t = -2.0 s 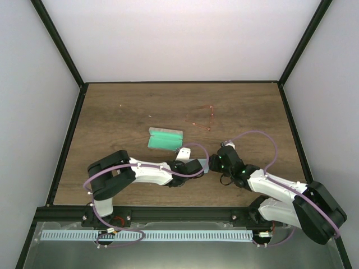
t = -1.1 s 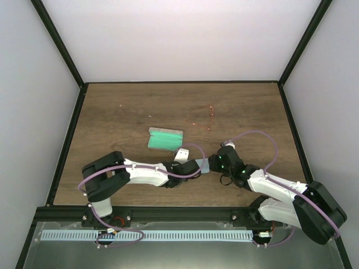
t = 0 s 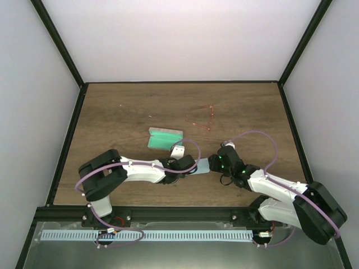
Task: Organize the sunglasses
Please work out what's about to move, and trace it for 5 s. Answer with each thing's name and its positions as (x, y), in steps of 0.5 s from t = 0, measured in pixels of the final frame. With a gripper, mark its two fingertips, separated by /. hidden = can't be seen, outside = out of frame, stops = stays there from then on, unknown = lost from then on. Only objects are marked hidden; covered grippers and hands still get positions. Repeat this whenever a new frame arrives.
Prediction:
robot's left gripper: (172, 162)/(180, 164) (170, 159)/(179, 161) (171, 156)/(179, 157) (172, 160)/(179, 161) (175, 166)/(180, 166) (176, 164)/(182, 165) (178, 164)/(180, 165) stops
robot's right gripper: (209, 158)/(217, 160) (209, 158)/(217, 159) (209, 157)/(217, 159) (208, 161)/(216, 163) (208, 160)/(216, 161) (208, 159)/(216, 160) (207, 159)/(216, 160) (207, 159)/(216, 160) (205, 163)/(214, 164) (204, 163)/(211, 164) (203, 163)/(207, 164)

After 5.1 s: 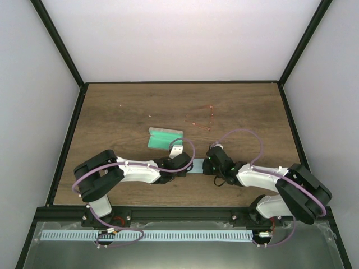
light blue cleaning cloth: (193, 166) (193, 166) (192, 165) (192, 164) (186, 158) (180, 151) (174, 146) (167, 142) stops
robot's left gripper: (180, 164)/(180, 164) (180, 164)/(180, 164) (179, 164)/(179, 164) (176, 162)/(176, 162) (173, 154)/(173, 154) (167, 146)/(167, 146) (158, 140)/(158, 140) (156, 136)/(156, 136) (153, 139)/(153, 139) stops
robot's right gripper: (203, 164)/(207, 164) (205, 164)/(205, 164) (204, 163)/(204, 163) (202, 162)/(202, 162) (194, 155)/(194, 155) (185, 146)/(185, 146) (177, 140)/(177, 140) (175, 138)/(175, 138) stops

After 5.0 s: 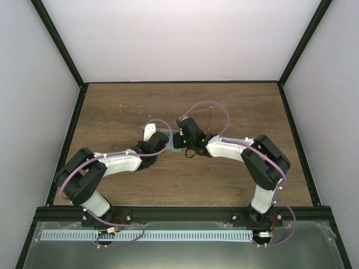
robot's left gripper: (152, 138)/(152, 138) (152, 137)/(152, 137) (151, 138)/(151, 138) (152, 137)/(152, 137) (151, 138)/(151, 138) (150, 139)/(151, 139) (149, 137)/(152, 136) (143, 137)/(146, 137) (132, 138)/(136, 137) (139, 131)/(142, 130) (149, 133)/(153, 132)
robot's right gripper: (174, 138)/(174, 138) (174, 138)/(174, 138) (175, 141)/(175, 141) (176, 142)/(176, 142) (176, 143)/(176, 143) (174, 141)/(177, 141) (175, 140)/(178, 140) (180, 145)/(183, 144) (186, 140)/(190, 140) (194, 140)/(198, 140) (193, 137)/(196, 137)

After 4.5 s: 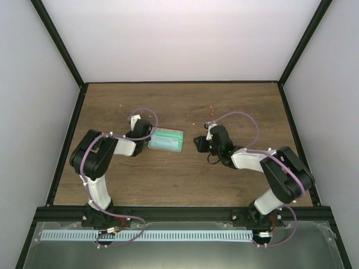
green glasses case: (165, 140) (168, 140) (172, 140) stops
orange-framed sunglasses: (203, 118) (203, 118) (203, 118) (203, 118) (203, 118) (203, 118) (201, 121) (199, 129) stops
robot's left gripper: (139, 131)/(142, 130) (149, 133)/(153, 132) (152, 139)/(155, 138) (138, 145)/(141, 144) (137, 147)/(140, 146) (134, 155)/(149, 149) (137, 160)/(152, 155) (139, 159)/(156, 154) (142, 160)/(158, 156) (140, 157)/(156, 152) (133, 157)/(149, 151)
robot's right gripper: (194, 140)/(198, 140) (193, 137)/(196, 137) (189, 141)/(193, 140) (170, 139)/(173, 139) (176, 125)/(182, 124) (199, 91)/(210, 93) (195, 89)/(205, 91) (197, 106)/(206, 108) (189, 110)/(195, 110) (198, 120)/(198, 120) (191, 123)/(192, 123)

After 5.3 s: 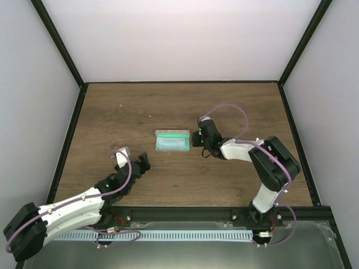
light blue cleaning cloth: (171, 144) (170, 144) (166, 143) (160, 143) (156, 142) stops
green glasses case: (173, 141) (172, 140) (168, 140) (161, 139) (157, 139) stops
robot's left gripper: (130, 160)/(146, 154) (128, 163)/(143, 157) (125, 165)/(141, 158) (125, 165)/(140, 159) (140, 162)/(149, 161) (171, 153)/(177, 153) (180, 146)/(186, 147) (181, 147)/(187, 148) (181, 148)/(187, 148) (181, 147)/(188, 148) (185, 143)/(192, 144)
robot's right gripper: (194, 135)/(195, 135) (193, 144)/(193, 144) (186, 142)/(187, 142) (176, 138)/(177, 138) (178, 129)/(180, 129) (203, 104)/(205, 104) (206, 111)/(216, 113) (205, 123)/(213, 124) (206, 120)/(210, 121) (208, 121)/(210, 121) (209, 122)/(210, 122)

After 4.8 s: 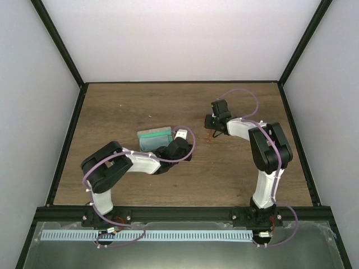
orange-framed sunglasses: (204, 130) (202, 135) (202, 139) (201, 137) (200, 134) (201, 136) (202, 138) (203, 140) (202, 137) stops
robot's left gripper: (185, 145)/(192, 146) (186, 138)/(193, 139) (191, 135)/(197, 136) (194, 136)/(201, 136) (188, 143)/(196, 144) (175, 124)/(185, 124) (180, 121)/(190, 121) (183, 126)/(191, 126) (184, 125)/(187, 126) (176, 149)/(178, 149) (190, 136)/(191, 136)
robot's right gripper: (209, 121)/(210, 121) (207, 124)/(208, 124) (204, 130)/(205, 130) (201, 130)/(202, 130) (203, 125)/(203, 125) (204, 129)/(205, 130) (204, 128)/(204, 128) (203, 131)/(204, 131) (203, 127)/(203, 127) stops

